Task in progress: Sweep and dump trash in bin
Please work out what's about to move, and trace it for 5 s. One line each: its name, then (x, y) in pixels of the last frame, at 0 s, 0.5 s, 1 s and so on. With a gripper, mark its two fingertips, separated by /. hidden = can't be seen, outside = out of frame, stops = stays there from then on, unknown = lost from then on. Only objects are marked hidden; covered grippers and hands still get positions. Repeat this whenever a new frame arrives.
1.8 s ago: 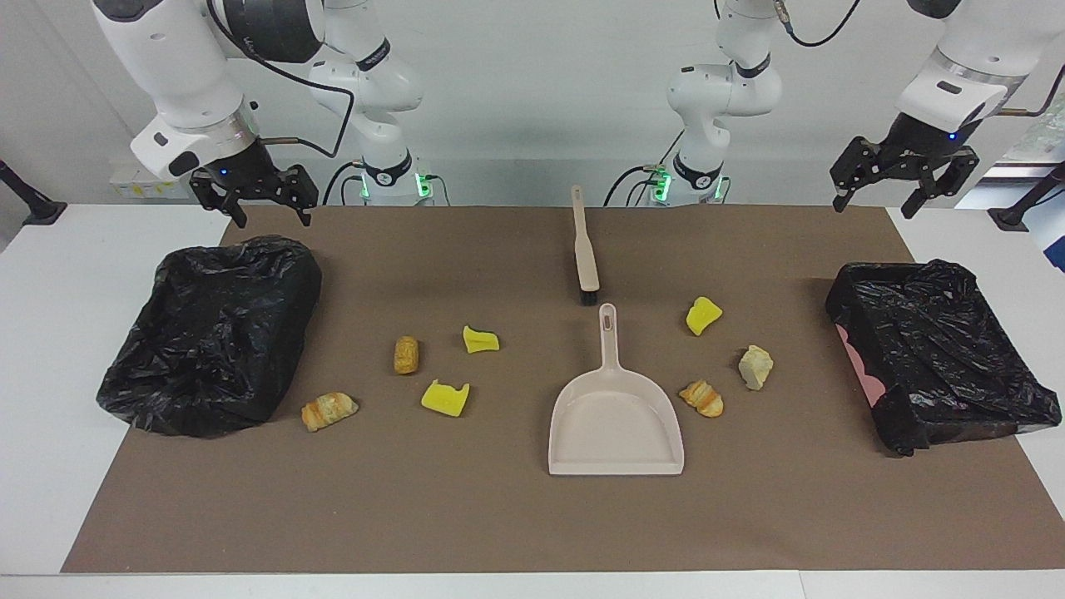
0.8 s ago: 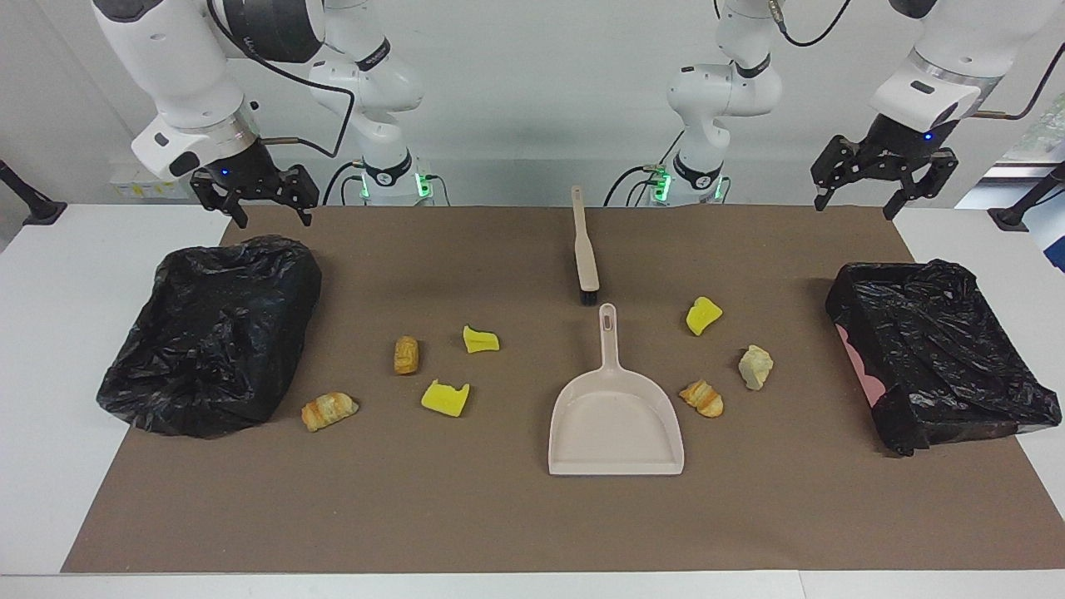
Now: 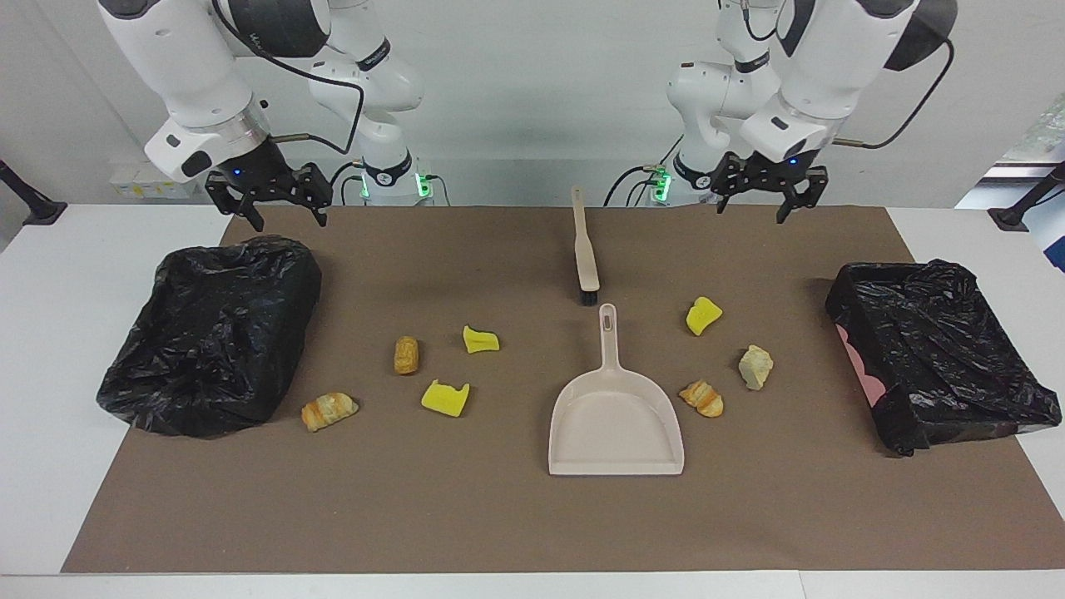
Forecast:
beige dustpan: (616, 411) (616, 411) (616, 411) (616, 411) (616, 411) (616, 411) (616, 411) (610, 411) (601, 407) (567, 377) (557, 344)
beige hand brush: (584, 250) (584, 250) (584, 250) (584, 250) (589, 250) (613, 252) (672, 274) (740, 303) (799, 331) (804, 350) (796, 350)
robot's left gripper: (721, 211)/(776, 219) (622, 224)/(669, 230) (577, 226)/(618, 231) (566, 223)/(604, 227) (576, 225)/(590, 227) (603, 230)/(613, 230) (663, 241)/(675, 241) (733, 266)/(745, 266) (782, 301)/(794, 300) (784, 318)/(796, 317) (779, 318)/(791, 317)
robot's right gripper: (263, 227)/(321, 223) (300, 230)/(357, 221) (405, 280)/(458, 270) (497, 310)/(544, 297) (561, 331)/(607, 318) (580, 346)/(625, 334) (591, 348)/(615, 342) (586, 359)/(602, 356) (566, 337)/(583, 334) (514, 309)/(530, 301) (491, 297)/(501, 285)

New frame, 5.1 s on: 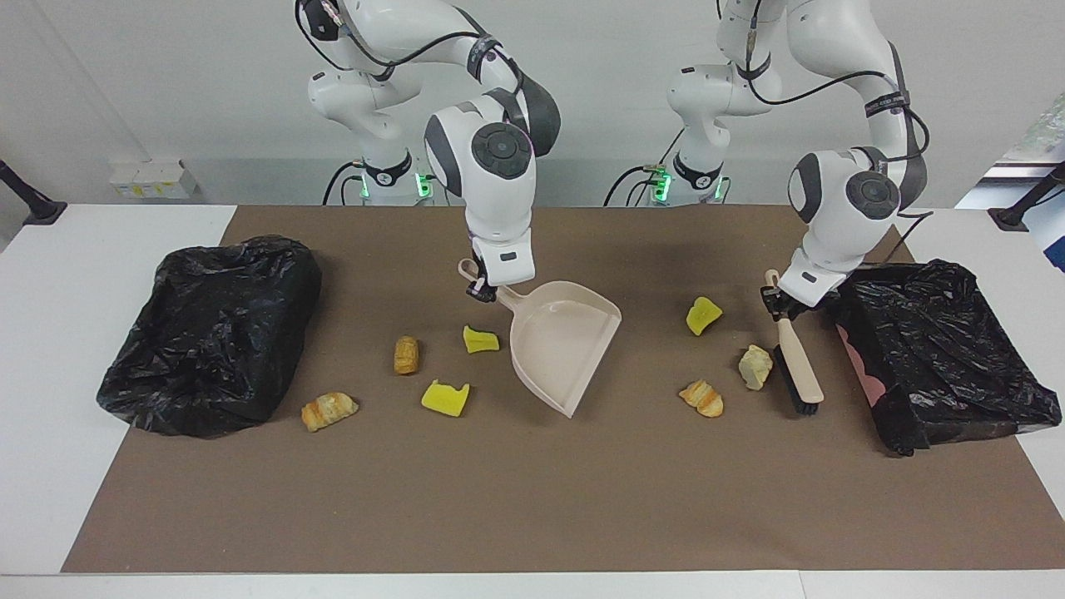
beige dustpan: (556, 338) (556, 329) (560, 327) (567, 336) (567, 338) (568, 336) (576, 326) (601, 307) (609, 305) (612, 310) (599, 320)
beige hand brush: (794, 349) (750, 349) (708, 347) (669, 338) (623, 321) (623, 309) (695, 296) (738, 289) (728, 294) (685, 290) (647, 287)
yellow sponge chunk: (704, 314) (703, 314) (703, 315) (704, 316) (704, 314) (704, 314) (704, 314) (704, 314) (704, 314) (664, 314) (626, 314)
pale bread chunk: (756, 366) (721, 364) (686, 360) (647, 350) (595, 331) (575, 319) (582, 309) (604, 292) (611, 290) (614, 296) (596, 303)
striped croissant piece: (702, 398) (695, 397) (678, 393) (635, 379) (576, 352) (567, 344) (576, 335) (601, 319) (608, 317) (612, 322) (599, 332)
robot's left gripper: (776, 318)/(788, 317) (741, 315)/(753, 316) (702, 311)/(713, 313) (671, 304)/(682, 307) (626, 287)/(636, 291) (620, 271)/(632, 274) (682, 259)/(694, 258) (722, 256)/(733, 253) (710, 266)/(720, 263) (669, 260)/(680, 260) (633, 253)/(644, 254)
robot's right gripper: (490, 299)/(499, 286) (488, 298)/(492, 284) (498, 309)/(501, 295) (508, 318)/(511, 304) (508, 319)/(511, 305) (508, 319)/(511, 305) (514, 316)/(515, 302) (542, 303)/(542, 290) (550, 301)/(549, 288) (552, 306)/(552, 293) (539, 315)/(540, 301)

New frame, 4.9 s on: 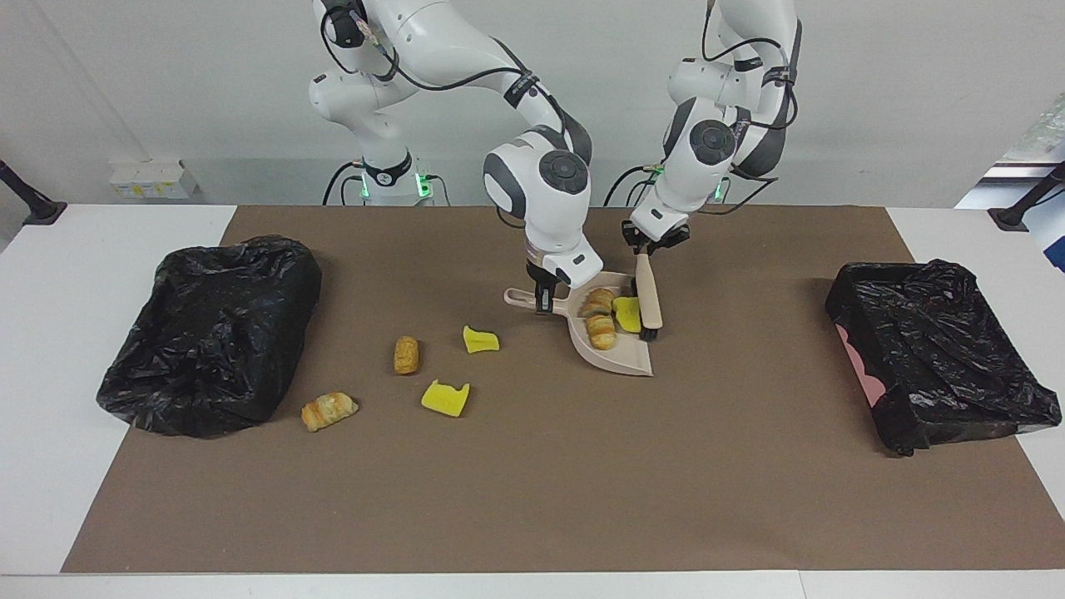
beige dustpan: (601, 319) (587, 327) (556, 330) (487, 333) (385, 329) (279, 305) (177, 283) (130, 286) (117, 268) (152, 261) (260, 288)
beige hand brush: (646, 286) (655, 294) (654, 292) (627, 272) (589, 247) (575, 239) stops
yellow sponge chunk: (627, 313) (613, 322) (584, 326) (519, 328) (424, 325) (323, 304) (228, 288) (201, 314) stops
pale bread chunk: (597, 303) (581, 308) (551, 310) (485, 311) (389, 307) (291, 285) (199, 266) (180, 282) (215, 292) stops
striped croissant piece: (601, 331) (587, 338) (556, 342) (488, 347) (390, 344) (289, 321) (192, 301) (165, 311) (187, 316) (206, 323) (210, 324)
robot's left gripper: (636, 253)/(647, 253) (631, 259)/(642, 259) (646, 263)/(657, 262) (606, 239)/(617, 237) (571, 217)/(581, 216) (562, 212)/(572, 211) (564, 218)/(581, 217) (584, 239)/(625, 240) (679, 241)/(732, 246) (818, 204)/(882, 208) (848, 181)/(913, 185)
robot's right gripper: (540, 314)/(541, 301) (526, 320)/(527, 307) (500, 321)/(501, 307) (418, 329)/(420, 313) (299, 325)/(303, 308) (193, 305)/(199, 289) (82, 270)/(87, 254) (26, 257)/(35, 240) (23, 224)/(33, 208) (39, 206)/(50, 191) (167, 250)/(176, 236)

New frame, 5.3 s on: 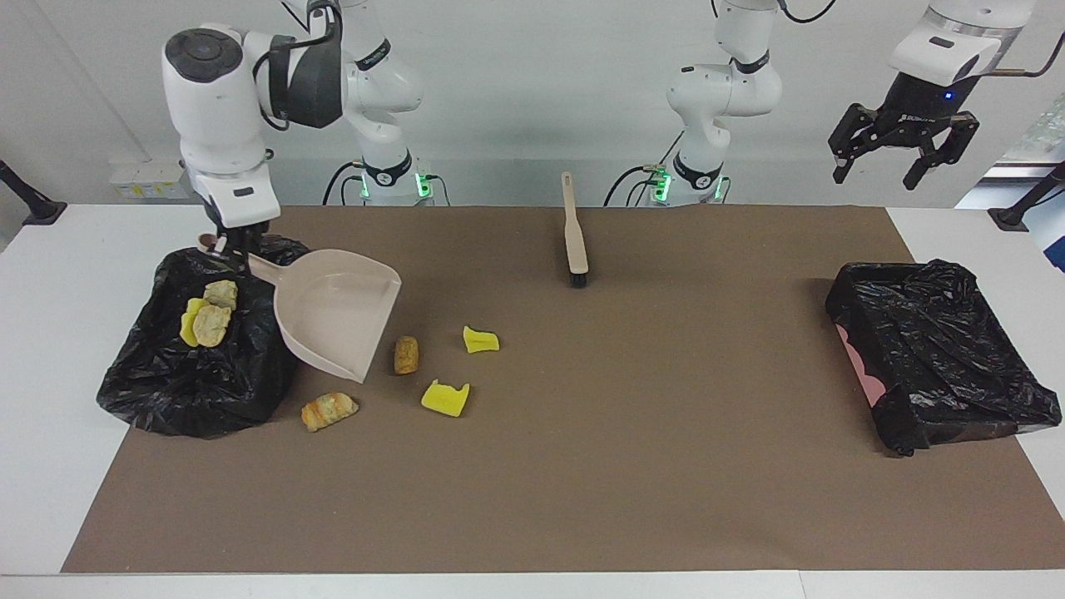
beige dustpan: (325, 306) (411, 378) (494, 404) (556, 404) (582, 401) stops
beige hand brush: (574, 235) (574, 235) (574, 235) (574, 235) (574, 235) (574, 235) (574, 235) (574, 235) (574, 235) (573, 236) (534, 243)
robot's left gripper: (843, 180)/(908, 184) (844, 179)/(909, 184) (844, 179)/(909, 184) (844, 179)/(909, 183) (843, 179)/(909, 183) (843, 179)/(909, 183) (842, 178)/(907, 183) (823, 183)/(888, 189) (722, 254)/(782, 262) (631, 302)/(684, 309) (568, 333)/(616, 338)
robot's right gripper: (240, 273)/(250, 259) (341, 326)/(355, 315) (451, 336)/(467, 328) (547, 333)/(563, 332) (558, 335)/(599, 333) (547, 272)/(596, 269) (548, 221)/(592, 218) (552, 208)/(590, 206) (554, 209)/(581, 207) (564, 206)/(575, 205) (532, 206)/(543, 207)

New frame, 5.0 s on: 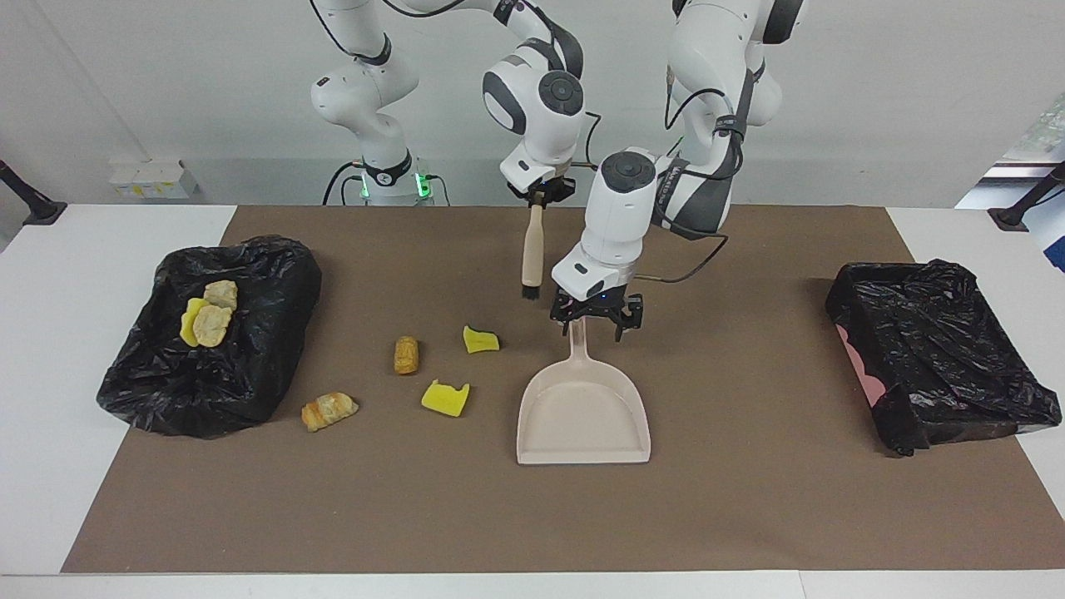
beige dustpan: (582, 401) (582, 401) (582, 403) (596, 386) (609, 388) (623, 383) (623, 370) (614, 357) (608, 351) stops
beige hand brush: (532, 243) (437, 295) (315, 339) (325, 370) (377, 371) (388, 368) (386, 355) (418, 342) (482, 332) (550, 318) (559, 308)
long striped bread piece: (328, 409) (328, 409) (328, 409) (346, 408) (397, 396) (412, 393) (412, 393) (442, 390) (508, 378) (578, 360) (587, 358)
small brown bread roll: (406, 354) (406, 354) (406, 354) (406, 354) (406, 354) (410, 352) (411, 351) (439, 346) (507, 336) (590, 324) (604, 324)
small yellow sponge wedge: (481, 339) (481, 339) (481, 339) (481, 339) (481, 339) (481, 339) (481, 339) (490, 337) (534, 334) (616, 331) (618, 349)
notched yellow sponge piece: (444, 398) (444, 398) (444, 398) (444, 398) (444, 398) (444, 398) (444, 398) (474, 398) (529, 395) (580, 390) (592, 388)
robot's left gripper: (567, 333)/(615, 338) (556, 337)/(600, 341) (575, 345)/(590, 346) (601, 320)/(617, 323) (639, 326)/(653, 334) (674, 335)/(685, 346) (680, 341)/(686, 354) (672, 336)/(676, 349) (664, 326)/(668, 338) stops
robot's right gripper: (529, 206)/(540, 207) (439, 253)/(451, 255) (326, 290)/(339, 294) (323, 326)/(336, 329) (367, 328)/(379, 327) (382, 328)/(395, 326) (365, 304)/(378, 303) (396, 307)/(408, 307) (471, 297)/(483, 296) (536, 280)/(547, 277) (547, 266)/(558, 264)

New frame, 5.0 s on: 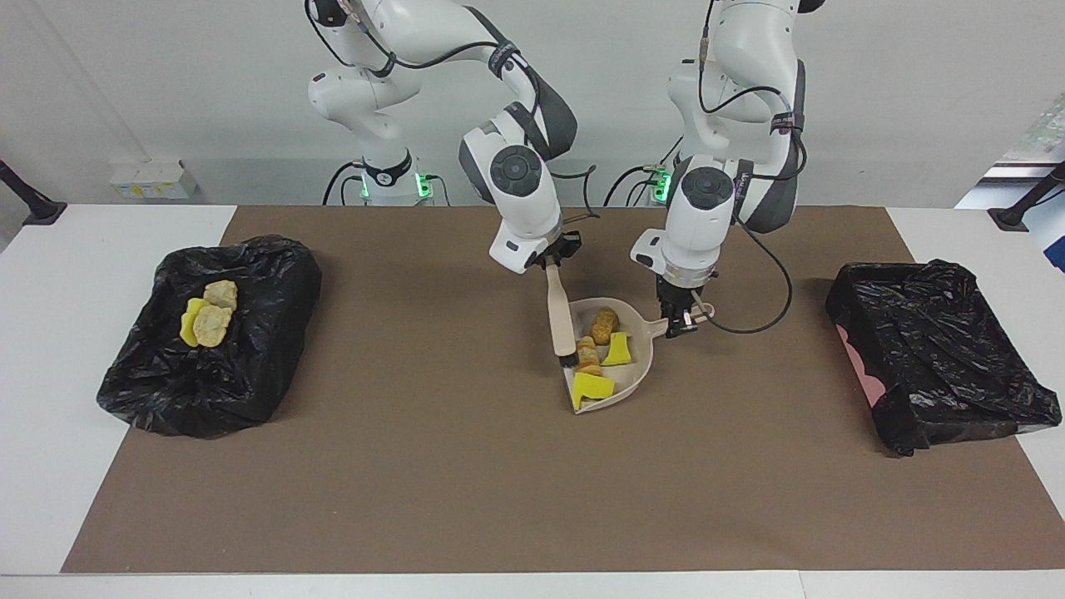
beige dustpan: (611, 349) (612, 351) (637, 356) (682, 347) (797, 322) (926, 301) (976, 295) (1010, 286) (1006, 282) (944, 315) (894, 343)
beige hand brush: (559, 308) (550, 289) (574, 255) (574, 248) stops
long striped bread piece: (587, 358) (589, 360) (612, 366) (657, 355) (773, 332) (907, 314) (942, 314) (898, 342) (892, 348) (892, 348) hidden
small brown bread roll: (604, 324) (607, 326) (630, 331) (673, 322) (782, 295) (897, 278) (939, 272) (901, 296) (902, 313) (902, 314) hidden
small yellow sponge wedge: (617, 349) (620, 351) (645, 356) (691, 347) (808, 318) (936, 295) (978, 290) (964, 292) (945, 304) hidden (953, 306)
notched yellow sponge piece: (592, 388) (595, 390) (622, 396) (667, 387) (792, 362) (942, 341) (978, 338) (954, 341) (950, 341) (950, 341) hidden
robot's left gripper: (666, 324)/(671, 336) (666, 325)/(672, 337) (695, 330)/(701, 343) (745, 321)/(752, 334) (863, 286)/(874, 297) (981, 251)/(999, 260) (1044, 237)/(1061, 246) outside outside (1000, 245)/(1019, 255) (851, 291)/(870, 297)
robot's right gripper: (545, 267)/(556, 264) (525, 256)/(537, 255) (565, 219)/(575, 219) (563, 214)/(576, 214) (549, 210)/(589, 210) (498, 215)/(545, 214) (392, 245)/(445, 242) (310, 250)/(365, 254) (272, 246)/(330, 247) (246, 238)/(305, 239) (252, 239)/(311, 238)

